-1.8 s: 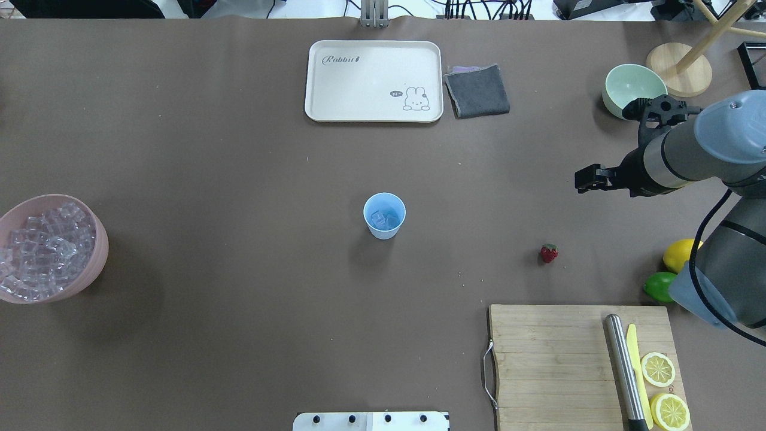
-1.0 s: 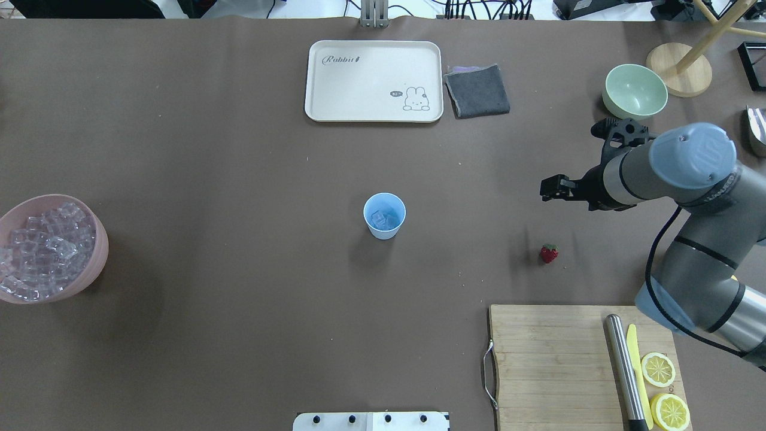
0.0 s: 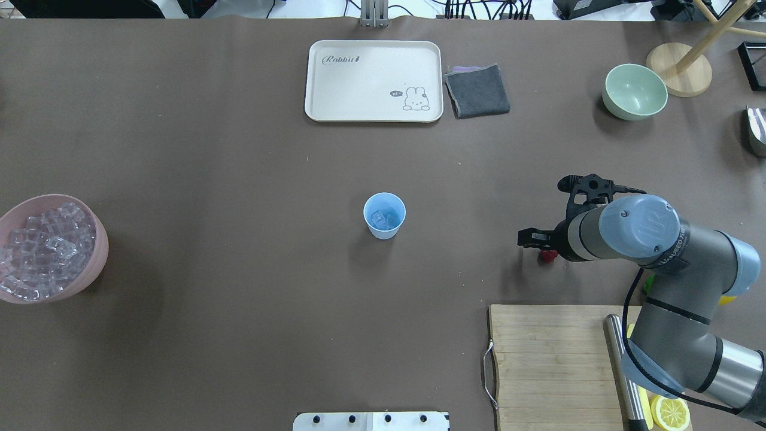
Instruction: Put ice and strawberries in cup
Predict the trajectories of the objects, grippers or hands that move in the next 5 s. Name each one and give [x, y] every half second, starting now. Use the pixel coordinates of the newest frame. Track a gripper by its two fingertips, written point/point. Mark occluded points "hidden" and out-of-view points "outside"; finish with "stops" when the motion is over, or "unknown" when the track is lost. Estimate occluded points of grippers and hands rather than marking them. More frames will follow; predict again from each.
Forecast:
robot's right gripper: [528, 240]/[570, 245] [528, 249]/[567, 253] [537, 257]/[556, 259] [540, 257]/[552, 258] [537, 242]/[549, 243] [494, 215]/[506, 217] [431, 202]/[443, 204] [388, 204]/[400, 207] [378, 210]/[390, 212] [370, 206]/[399, 212] [373, 202]/[421, 212]

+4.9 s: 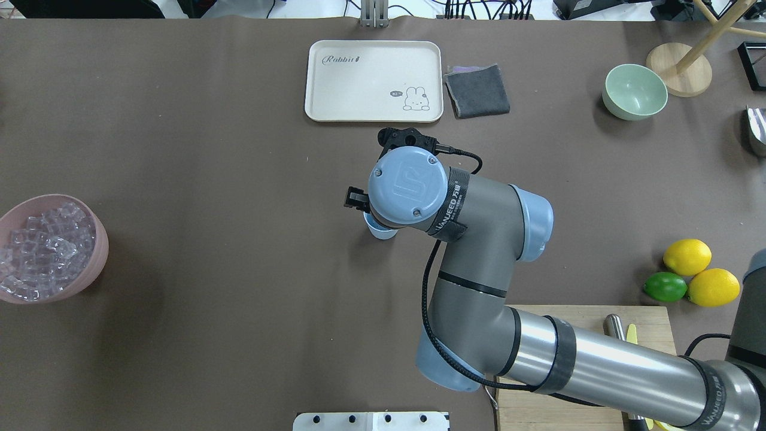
robot's right gripper: [368, 203]/[415, 214] [438, 174]/[487, 181] [530, 153]/[581, 151] [678, 154]/[731, 145] outside outside outside outside outside outside outside

